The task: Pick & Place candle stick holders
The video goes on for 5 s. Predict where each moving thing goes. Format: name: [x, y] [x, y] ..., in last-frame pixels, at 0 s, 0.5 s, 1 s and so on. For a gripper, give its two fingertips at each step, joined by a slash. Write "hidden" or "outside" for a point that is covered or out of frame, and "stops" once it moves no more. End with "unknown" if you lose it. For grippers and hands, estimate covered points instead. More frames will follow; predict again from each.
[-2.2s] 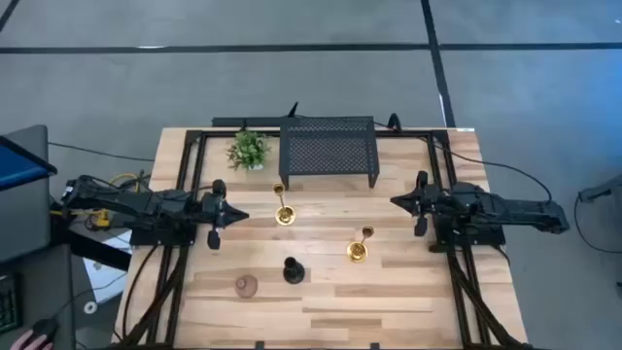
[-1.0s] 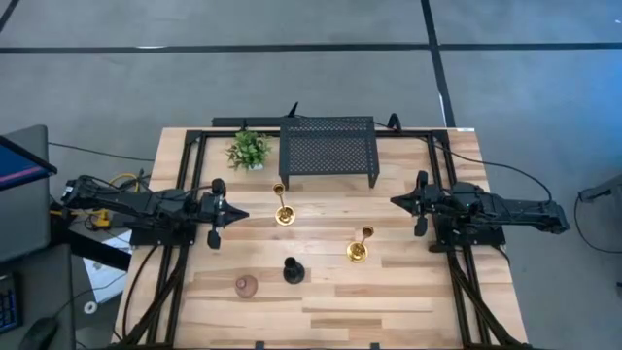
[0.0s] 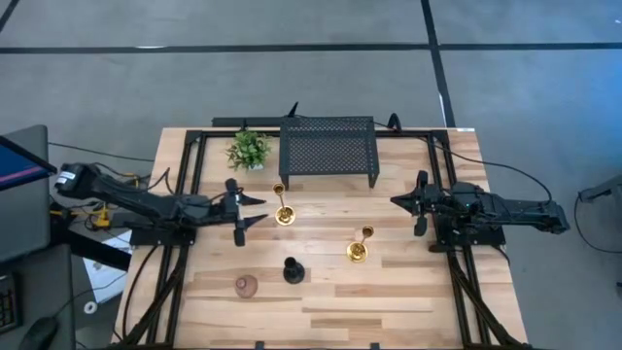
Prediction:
gold candlestick holder: [283, 206] [283, 206] [283, 206] [283, 206] [283, 206] [284, 206] [286, 207] [294, 186] [296, 141] [303, 116] [305, 109]
robot's left gripper: [266, 201]/[268, 214] [273, 194]/[276, 205] [282, 195]/[285, 206] [284, 196]/[287, 206] [285, 199]/[286, 203] [285, 200]/[286, 201] [287, 204]/[287, 204] [297, 182]/[297, 183] [296, 130]/[296, 131] [302, 106]/[303, 106] [305, 102]/[306, 103]

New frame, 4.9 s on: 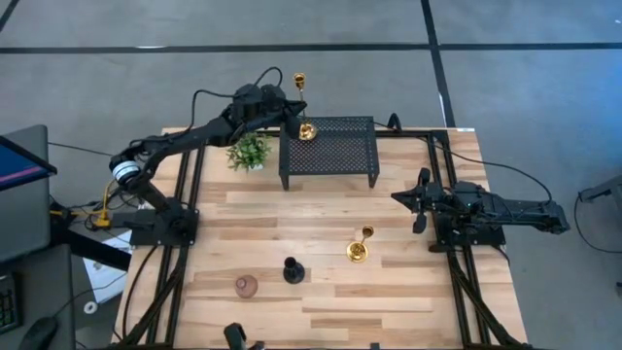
robot's left gripper: [304, 103]/[305, 104] [306, 103]/[307, 103] [306, 104]/[307, 105] [311, 106]/[313, 109] [308, 105]/[314, 112] [290, 107]/[296, 117] [266, 130]/[268, 139] [265, 167]/[265, 167] [268, 187]/[268, 187] [266, 193]/[266, 193] [260, 197]/[260, 197]

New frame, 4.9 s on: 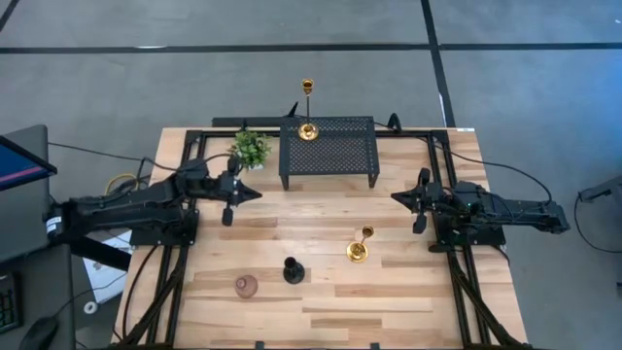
robot's right gripper: [391, 195]/[391, 195] [391, 195]/[391, 195] [390, 208]/[390, 208] [390, 223]/[390, 223] [385, 226]/[383, 217] [377, 233]/[374, 222] [368, 235]/[366, 224] [360, 245]/[356, 232] [359, 249]/[356, 240] [358, 245]/[357, 243] [347, 237]/[347, 236]

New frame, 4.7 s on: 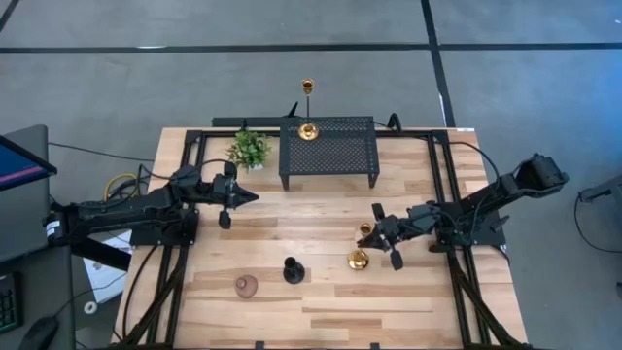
gold candlestick holder: [361, 249] [354, 227] [352, 193] [351, 157] [348, 132] [346, 112] [350, 108] [352, 109] [354, 112] stops
robot's right gripper: [356, 244]/[356, 244] [343, 227]/[343, 226] [350, 187]/[350, 187] [349, 148]/[349, 148] [346, 117]/[346, 117] [344, 104]/[344, 104] [349, 97]/[349, 97] [349, 102]/[349, 102] [349, 105]/[350, 102] [351, 105]/[355, 95] [378, 111]/[383, 97]

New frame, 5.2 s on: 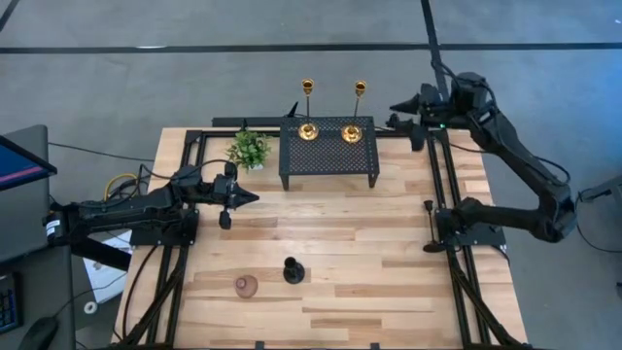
robot's left gripper: [259, 197]/[259, 197] [259, 197]/[259, 197] [259, 197]/[259, 197] [255, 216]/[255, 216] [254, 217]/[253, 217] [260, 235]/[260, 235] [269, 244]/[269, 244] [272, 254]/[271, 254] [275, 254]/[272, 258] [281, 253]/[274, 265] [295, 256]/[286, 271]
robot's right gripper: [385, 124]/[388, 110] [388, 165]/[387, 159] [379, 189]/[378, 189] [362, 209]/[362, 209] [361, 218]/[361, 218] [359, 230]/[359, 230] stops

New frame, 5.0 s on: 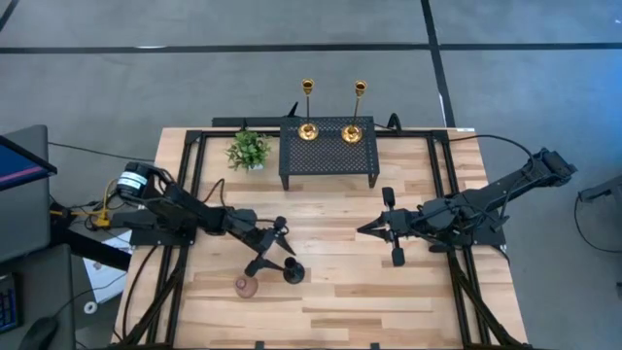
black candlestick holder: [294, 271] [294, 271] [294, 271] [293, 271] [292, 271] [287, 254] [293, 219] [305, 168] [312, 160] [319, 151] [327, 143]
robot's left gripper: [295, 256]/[286, 271] [296, 266]/[289, 278] [299, 267]/[293, 277] [297, 271]/[295, 273] [297, 270]/[296, 271] [291, 251]/[291, 252] [294, 214]/[294, 215] [307, 163]/[307, 163] [314, 139]/[314, 139] [319, 138]/[320, 139] [331, 137]/[331, 138]
robot's right gripper: [358, 231]/[358, 231] [358, 231]/[358, 231] [358, 231]/[358, 231] [358, 231]/[358, 231] [358, 231]/[358, 231] [358, 231]/[358, 231] [362, 229]/[362, 229] [370, 227]/[370, 227] [378, 225]/[378, 225] stops

